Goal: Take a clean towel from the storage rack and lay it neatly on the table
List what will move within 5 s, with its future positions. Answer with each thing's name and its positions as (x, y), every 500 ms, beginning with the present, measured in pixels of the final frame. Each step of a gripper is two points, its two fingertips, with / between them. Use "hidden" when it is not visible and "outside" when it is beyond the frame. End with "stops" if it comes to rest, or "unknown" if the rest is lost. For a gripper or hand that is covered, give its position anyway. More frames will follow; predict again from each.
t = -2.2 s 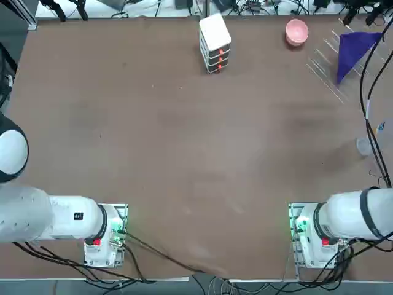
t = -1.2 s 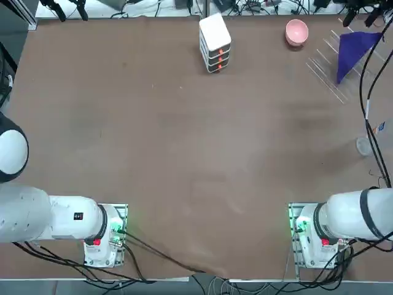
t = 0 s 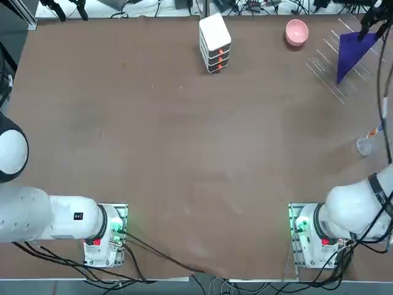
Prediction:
right gripper: (360, 40)/(376, 39) (375, 26)/(389, 27) (375, 31)/(387, 31) (374, 36)/(385, 36) (373, 41)/(383, 40) (373, 41)/(381, 39) (373, 40)/(376, 40) (372, 39)/(375, 40) (372, 35)/(375, 36) (373, 27)/(375, 29) (375, 24)/(378, 26)

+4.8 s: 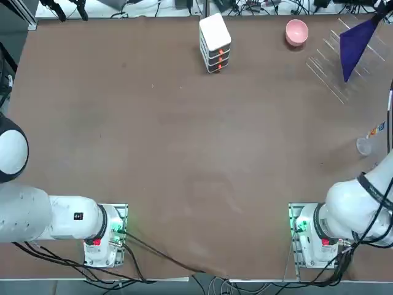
purple towel: (354, 47) (364, 54) (352, 66) (336, 80) (325, 92) (317, 101) (310, 110) (304, 115) (298, 120) (292, 124) (287, 128)
right gripper: (373, 21)/(375, 23) (378, 27)/(381, 29) (364, 42)/(366, 44) (348, 58)/(350, 60) (333, 72)/(335, 74) (319, 85)/(322, 87) (306, 98)/(308, 100) (296, 105)/(298, 106) (286, 113)/(289, 113) (277, 120)/(280, 120) (269, 128)/(277, 126)

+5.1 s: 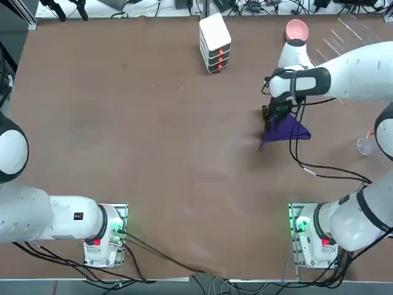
right gripper: (267, 130)/(276, 128) (266, 119)/(282, 116) (265, 125)/(281, 123) (264, 132)/(279, 130) (264, 136)/(277, 134) (263, 139)/(276, 136) stops

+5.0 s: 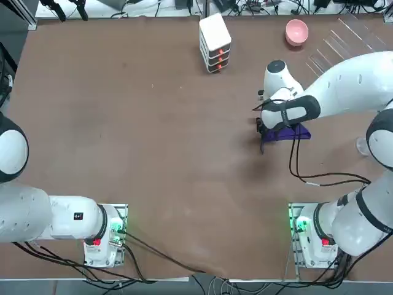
right gripper: (263, 141)/(275, 138) (263, 141)/(275, 138) (263, 142)/(274, 138) (264, 141)/(272, 138) (265, 139)/(270, 138) (266, 138)/(270, 137) (267, 136)/(270, 136) (268, 134)/(270, 133) (272, 125)/(274, 125) (279, 111)/(282, 111) (288, 97)/(291, 97)

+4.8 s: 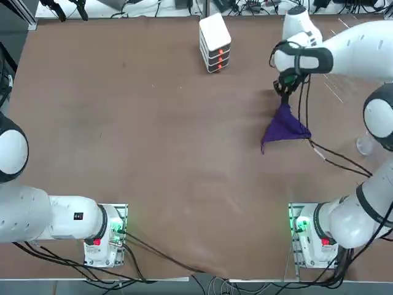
purple towel: (285, 127) (287, 123) (289, 121) (290, 120) stops
right gripper: (283, 103)/(286, 103) (293, 90)/(296, 90) (295, 88)/(299, 88) (297, 86)/(302, 86) (297, 82)/(307, 80) (297, 81)/(314, 78) (301, 98)/(316, 100) (304, 116)/(318, 122) (306, 130)/(318, 139) (306, 130)/(316, 138) (306, 128)/(314, 137)

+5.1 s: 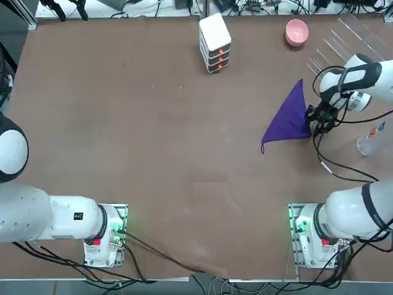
purple towel: (290, 119) (290, 119) (290, 119) (290, 119) (290, 119) (290, 119) (290, 116) (289, 114) (286, 113) (285, 111) (283, 109)
right gripper: (306, 128)/(314, 137) (307, 129)/(312, 136) (306, 132)/(309, 136) (306, 134)/(308, 137) (307, 131)/(309, 133) (308, 124)/(310, 125) (292, 106)/(294, 107) (276, 88)/(278, 89) (270, 82)/(272, 83) (266, 78)/(269, 79) (263, 75)/(265, 76)

